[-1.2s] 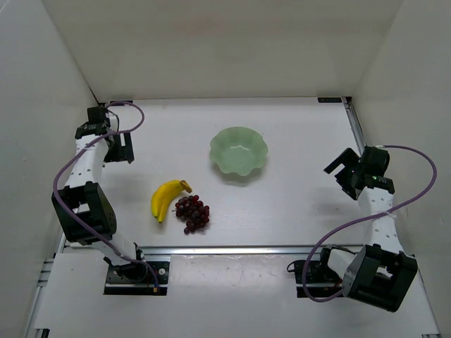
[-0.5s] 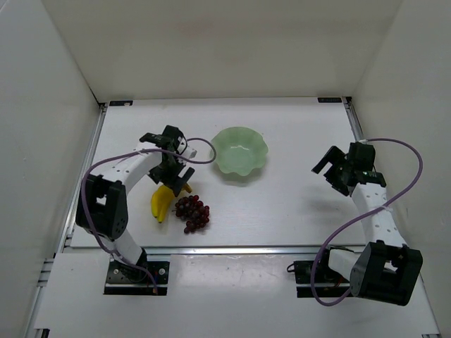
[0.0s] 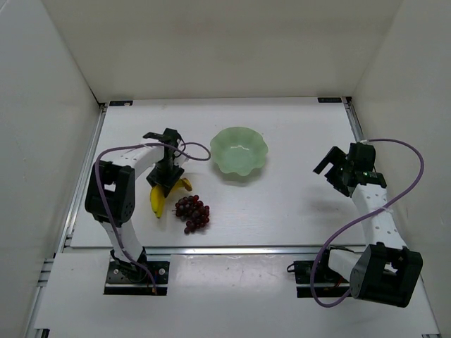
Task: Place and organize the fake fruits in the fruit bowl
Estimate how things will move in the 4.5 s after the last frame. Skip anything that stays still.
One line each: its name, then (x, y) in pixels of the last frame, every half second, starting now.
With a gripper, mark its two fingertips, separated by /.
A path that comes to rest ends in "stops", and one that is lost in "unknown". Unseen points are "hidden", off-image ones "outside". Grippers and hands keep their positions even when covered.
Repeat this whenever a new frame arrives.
yellow banana bunch: (166, 194) (204, 138) (225, 127) (232, 136) stops
dark red grape bunch: (192, 213) (192, 213) (192, 213) (192, 213) (195, 215) (216, 175) (239, 140) (240, 156) stops
robot's left gripper: (156, 190)/(167, 196) (191, 115)/(202, 123) (219, 120)/(234, 135) (179, 94)/(201, 105) (117, 127)/(142, 130) (114, 130)/(140, 132) (110, 133)/(135, 134) (109, 135)/(134, 136) (98, 143)/(123, 140) (99, 146)/(125, 143)
robot's right gripper: (316, 170)/(335, 185) (317, 166)/(336, 181) (304, 168)/(326, 176) (203, 195)/(217, 177) (194, 221)/(202, 202) (200, 201)/(204, 196) (240, 135)/(247, 137) (238, 137)/(261, 142) (317, 145)/(338, 159) (315, 168)/(335, 183)

